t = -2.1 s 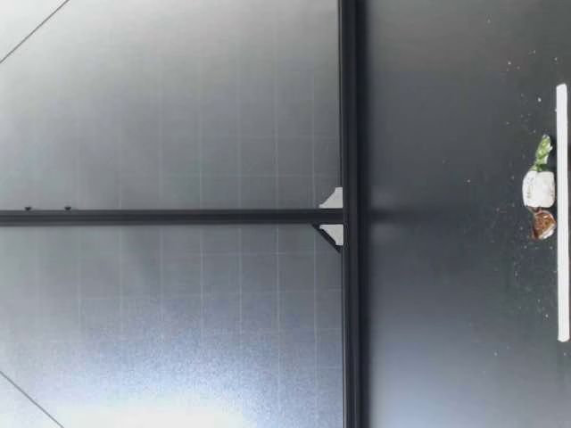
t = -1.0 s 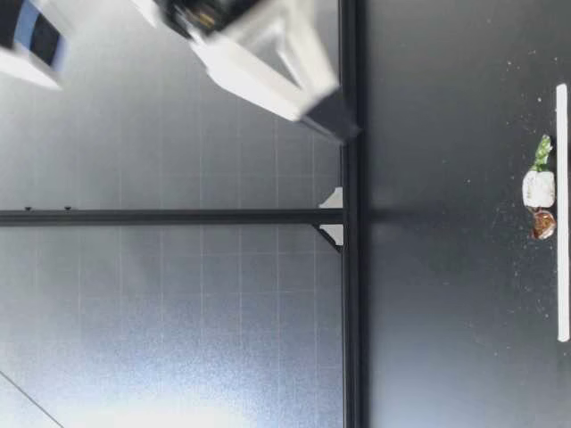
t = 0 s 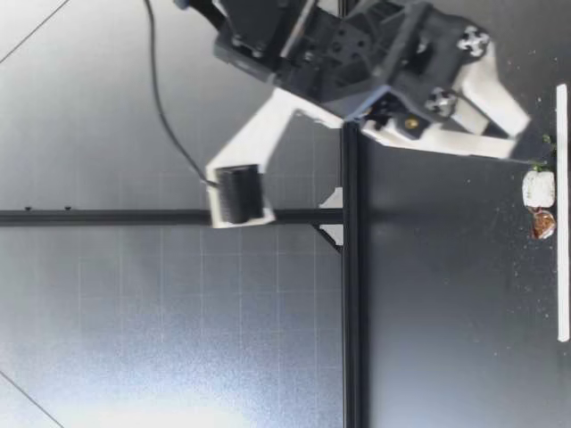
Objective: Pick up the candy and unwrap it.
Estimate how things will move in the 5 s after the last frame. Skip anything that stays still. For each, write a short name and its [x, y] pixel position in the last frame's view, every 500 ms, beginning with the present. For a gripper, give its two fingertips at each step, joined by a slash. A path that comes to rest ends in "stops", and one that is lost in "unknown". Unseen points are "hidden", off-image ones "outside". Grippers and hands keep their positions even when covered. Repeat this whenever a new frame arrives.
wrapped candy: [539, 188] [538, 186] [498, 181] [338, 190] [311, 202] [288, 214] [280, 220] [273, 220] [254, 216] [264, 208] [271, 210]
robot's left gripper: outside outside outside [207, 426]/outside [260, 297]/[289, 316] [250, 262]/[282, 274] [257, 248]/[281, 255] [266, 257]/[266, 258] [253, 274]/[253, 274] [259, 235]/[259, 235] [262, 266]/[262, 266]
robot's right gripper: [525, 156]/[483, 150] [539, 155]/[511, 151] [495, 150]/[495, 150] [320, 152]/[320, 152] [288, 173]/[288, 173] [288, 175]/[288, 175] [281, 183]/[281, 183] [282, 182]/[282, 182] [269, 154]/[269, 154] [255, 177]/[255, 177] [272, 157]/[272, 157]

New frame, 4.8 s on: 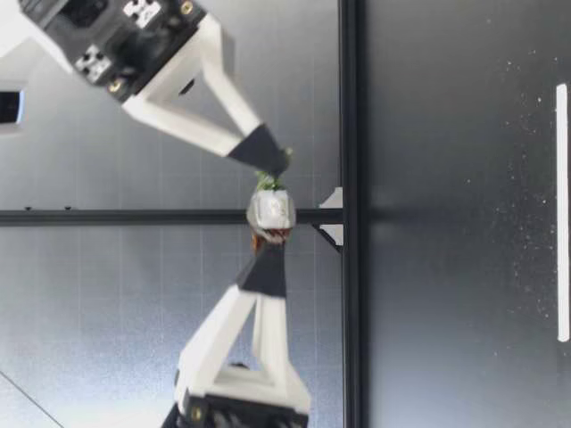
wrapped candy: [271, 207] [270, 216] [267, 222] [288, 220] [273, 220] [257, 221] [240, 222] [236, 224] [239, 226] [242, 221] [246, 216]
robot's left gripper: [266, 250]/[266, 250] [261, 263]/[261, 263] [257, 255]/[257, 255] [267, 262]/[267, 262] [248, 264]/[248, 264] [240, 264]/[240, 264] [213, 264]/[213, 264] [224, 272]/[224, 272] [224, 272]/[229, 274] [243, 256]/[261, 262] [231, 217]/[235, 213]
robot's right gripper: [269, 165]/[269, 165] [269, 167]/[269, 167] [261, 184]/[261, 183] [201, 190]/[220, 179] [190, 216]/[221, 201] [202, 228]/[235, 210] [200, 231]/[233, 217] [202, 228]/[203, 228] [220, 223]/[221, 223] [214, 217]/[215, 217] [214, 219]/[214, 219]

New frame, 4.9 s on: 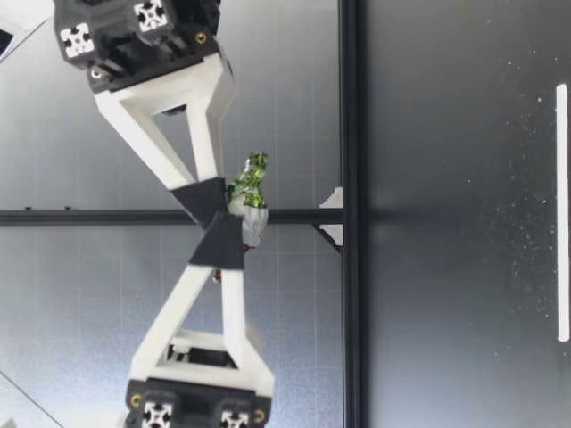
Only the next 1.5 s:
wrapped candy: [244, 218] [250, 208] [255, 198] [260, 190]
robot's left gripper: [224, 219]/[226, 216] [269, 222]/[278, 206] [269, 243]/[277, 237] [257, 250]/[258, 249]
robot's right gripper: [213, 220]/[213, 220] [202, 213]/[202, 213] [218, 200]/[219, 200] [227, 200]/[237, 192]

